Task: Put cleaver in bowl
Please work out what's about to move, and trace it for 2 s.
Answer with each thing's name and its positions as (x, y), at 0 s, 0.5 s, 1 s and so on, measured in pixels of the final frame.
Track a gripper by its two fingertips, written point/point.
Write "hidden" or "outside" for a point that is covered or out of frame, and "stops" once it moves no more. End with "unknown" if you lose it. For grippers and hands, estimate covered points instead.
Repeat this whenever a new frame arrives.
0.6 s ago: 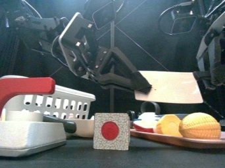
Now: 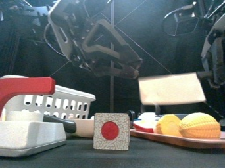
toy cleaver: (174, 88) (169, 87) (179, 103) (179, 107) (181, 112)
robot's left gripper: (119, 57)/(116, 40) (101, 51)/(96, 34) (100, 51)/(94, 34) (100, 51)/(94, 35) (99, 53)/(93, 36)
robot's right gripper: (212, 75)/(209, 78) (194, 79)/(195, 81) (201, 97)/(203, 98) (196, 97)/(203, 99) (194, 95)/(203, 98)

